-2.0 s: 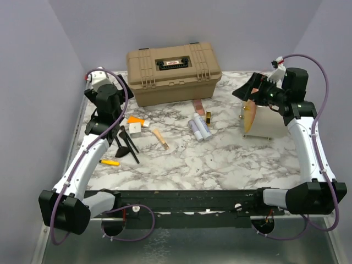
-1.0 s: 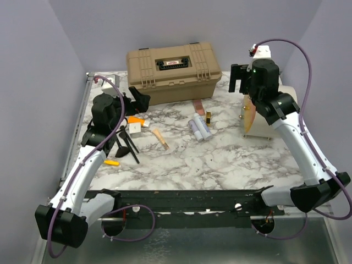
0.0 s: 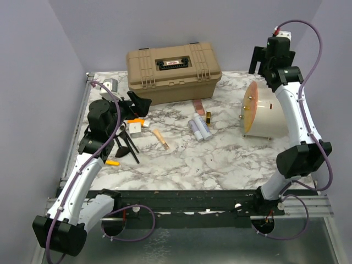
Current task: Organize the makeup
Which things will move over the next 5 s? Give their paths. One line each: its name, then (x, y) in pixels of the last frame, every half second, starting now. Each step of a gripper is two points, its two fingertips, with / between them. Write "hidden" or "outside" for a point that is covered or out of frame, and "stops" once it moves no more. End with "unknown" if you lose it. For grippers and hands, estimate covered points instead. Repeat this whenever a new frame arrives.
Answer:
round cream makeup organizer: (268, 112) (268, 112) (268, 112) (268, 112) (268, 112) (268, 112) (265, 115) (263, 116) (263, 116) (262, 116) (258, 117)
orange drawer with gold knob: (252, 101) (252, 101) (252, 101) (252, 101) (252, 101) (252, 101) (250, 108) (249, 111) (249, 112) (248, 112) (246, 115)
robot's left gripper: (133, 101)/(150, 99) (134, 103)/(151, 101) (136, 103)/(152, 101) (137, 104)/(153, 102) (137, 104)/(154, 102) (139, 105)/(155, 102) (140, 105)/(155, 102) (143, 107)/(158, 104) (146, 107)/(160, 106) stops
robot's right gripper: (256, 68)/(278, 71) (251, 80)/(272, 83) (247, 85)/(267, 86) (249, 75)/(270, 77) (249, 80)/(269, 83) (242, 81)/(261, 82) (236, 86)/(253, 86) (237, 88)/(254, 90) (277, 75)/(296, 84) (261, 84)/(277, 91) (253, 87)/(267, 91)

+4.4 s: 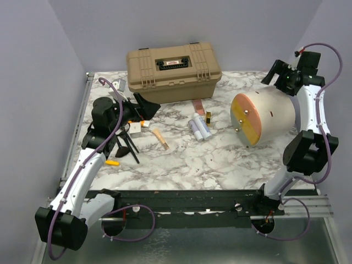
round cream makeup organizer: (263, 116) (259, 117) (255, 118) (251, 118) stops
orange drawer with gold knob: (249, 112) (246, 114) (244, 117) (241, 120) stops
robot's left gripper: (145, 105)/(160, 105) (147, 106)/(161, 105) (158, 111)/(171, 112) (193, 120)/(208, 129) (215, 120)/(230, 131) (223, 123)/(238, 132) (231, 121)/(244, 128) (235, 117)/(244, 123) (237, 121)/(242, 124) stops
robot's right gripper: (263, 81)/(279, 89) (254, 86)/(269, 91) (248, 89)/(260, 92) (254, 85)/(270, 90) (259, 84)/(274, 90) (249, 100)/(260, 104) stops

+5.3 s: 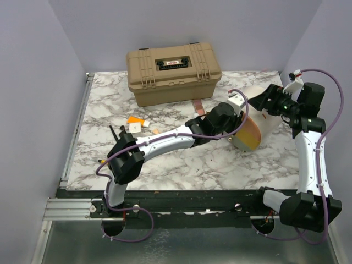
orange drawer with gold knob: (241, 120) (241, 121) (240, 123) (238, 125) (237, 126) stops
robot's left gripper: (237, 121)/(241, 123) (236, 123)/(239, 125) (230, 127)/(233, 129) (227, 128)/(230, 131) (223, 130)/(226, 132) (222, 132)/(225, 134) (219, 131)/(226, 135) (215, 126)/(228, 134) (176, 119)/(194, 121) (134, 140)/(146, 132) (126, 154)/(136, 147)

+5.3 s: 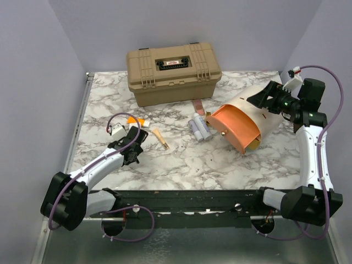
long black makeup brush: (129, 147) (129, 147) (129, 147) (129, 147) (133, 123) (155, 109) (184, 107) (197, 103) stops
robot's left gripper: (127, 155)/(135, 150) (130, 154)/(135, 151) (132, 155)/(135, 153) (134, 153)/(134, 153) (138, 133)/(139, 133) (157, 121)/(157, 121) (190, 120)/(191, 120) (197, 116)/(197, 116) (199, 115)/(199, 116) (199, 115)/(199, 115) (194, 115)/(201, 117)
robot's right gripper: (248, 99)/(260, 104) (248, 99)/(260, 104) (248, 99)/(260, 104) (248, 99)/(260, 104) (247, 101)/(258, 105) (245, 101)/(252, 102) (237, 102)/(241, 102) (210, 106)/(214, 106) (199, 106)/(201, 105) (197, 105)/(198, 105) (197, 106)/(198, 105)

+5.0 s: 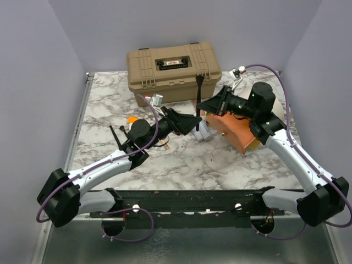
long black makeup brush: (199, 101) (214, 102) (233, 108) (239, 112) (239, 116) (239, 119) (237, 121) (234, 124) (230, 127) stops
robot's left gripper: (194, 115)/(201, 117) (190, 116)/(203, 118) (206, 132)/(219, 139) (214, 138)/(225, 144) (214, 133)/(225, 139) (214, 132)/(224, 136) (216, 132)/(226, 136) (216, 132)/(226, 136) (216, 132)/(226, 136) (204, 125)/(217, 129) (143, 119)/(162, 111)
robot's right gripper: (197, 105)/(198, 105) (216, 94)/(218, 94) (230, 118)/(233, 117) (241, 114)/(244, 113) (239, 121)/(241, 120) (239, 122)/(242, 122) (238, 123)/(240, 123) (238, 125)/(241, 124) (237, 125)/(243, 123) (233, 108)/(246, 107) (223, 102)/(242, 101)

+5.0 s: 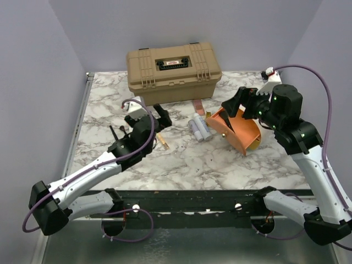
robot's left gripper: (147, 118)/(166, 111) (124, 132)/(140, 120) (123, 142)/(137, 131) (128, 146)/(138, 138) (129, 143)/(138, 137) (132, 144)/(139, 139) (133, 145)/(139, 141) (133, 146)/(138, 142) (135, 145)/(136, 145) stops
robot's right gripper: (223, 103)/(242, 102) (230, 93)/(251, 98) (233, 97)/(255, 100) (227, 100)/(247, 101) (225, 101)/(246, 102) (225, 101)/(246, 103) (225, 102)/(246, 104) (225, 103)/(245, 104) (223, 104)/(244, 106) stops

